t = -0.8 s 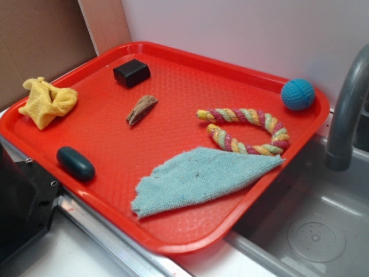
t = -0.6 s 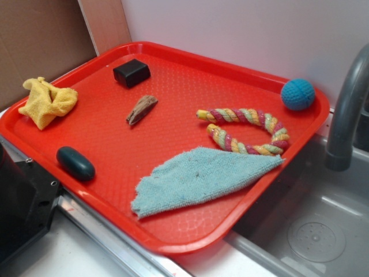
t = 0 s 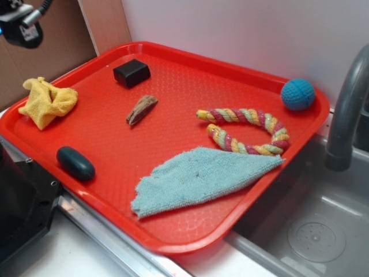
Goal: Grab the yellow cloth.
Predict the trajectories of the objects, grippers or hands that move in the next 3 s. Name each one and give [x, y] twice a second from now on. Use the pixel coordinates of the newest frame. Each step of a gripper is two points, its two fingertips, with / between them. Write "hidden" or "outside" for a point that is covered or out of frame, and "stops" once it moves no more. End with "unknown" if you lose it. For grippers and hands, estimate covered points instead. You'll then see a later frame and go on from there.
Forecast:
yellow cloth: [48, 102] [48, 102] [50, 103] [57, 104] [51, 102] hidden hidden
robot's right gripper: [2, 37]/[35, 45] [15, 89]/[50, 96] [34, 111]/[71, 116] [48, 113]/[72, 117] [46, 105]/[57, 109] [70, 22]/[77, 26] outside

